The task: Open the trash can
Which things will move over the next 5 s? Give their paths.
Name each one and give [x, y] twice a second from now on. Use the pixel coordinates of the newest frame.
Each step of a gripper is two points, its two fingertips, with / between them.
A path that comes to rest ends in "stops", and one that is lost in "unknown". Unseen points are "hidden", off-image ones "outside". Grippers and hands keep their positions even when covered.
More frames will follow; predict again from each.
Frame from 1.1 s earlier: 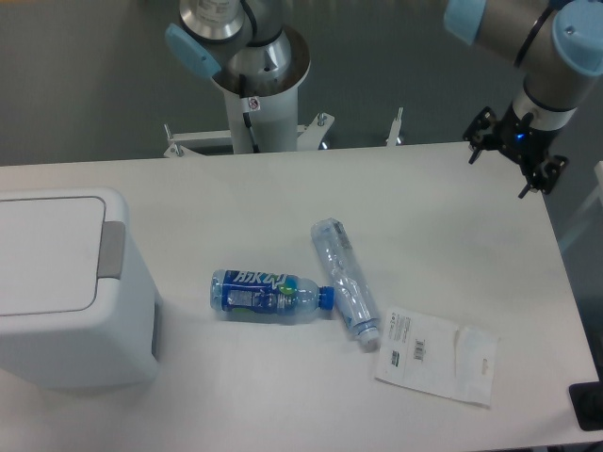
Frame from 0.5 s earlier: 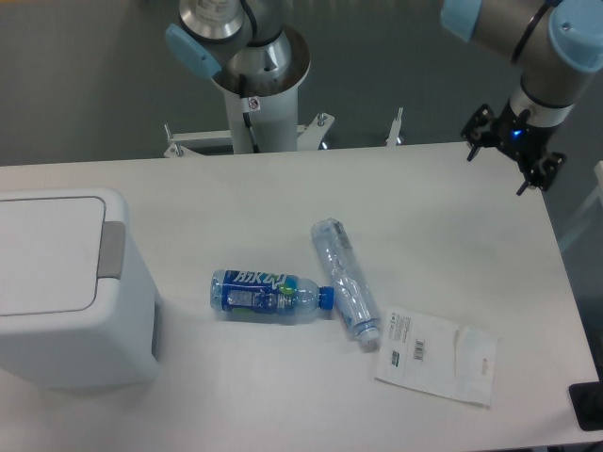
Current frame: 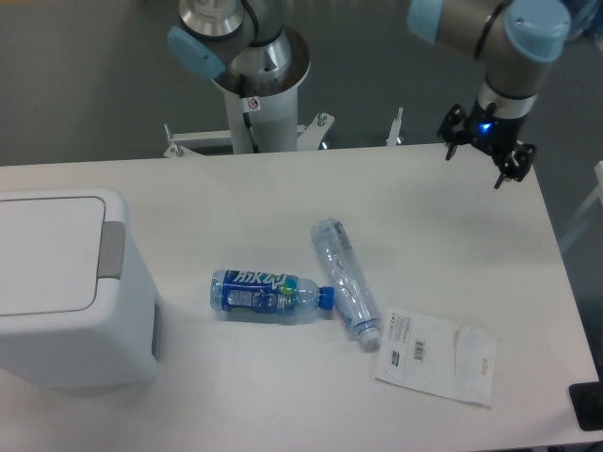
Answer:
gripper: [498, 183]/[452, 158] [491, 178]/[441, 160] [463, 195]/[406, 183] [400, 212]/[339, 199] [328, 223]/[266, 208] [254, 237]/[187, 222] [220, 254]/[149, 239] [202, 255]/[130, 240] [188, 260]/[117, 245] [187, 264]/[116, 250] [187, 267]/[116, 252]

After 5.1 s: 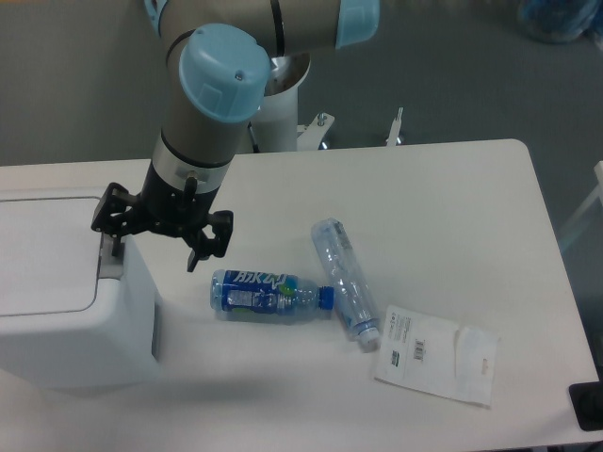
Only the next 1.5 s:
gripper: [187, 267]/[117, 252] [188, 270]/[117, 256] [224, 267]/[151, 249] [418, 229]/[351, 219]

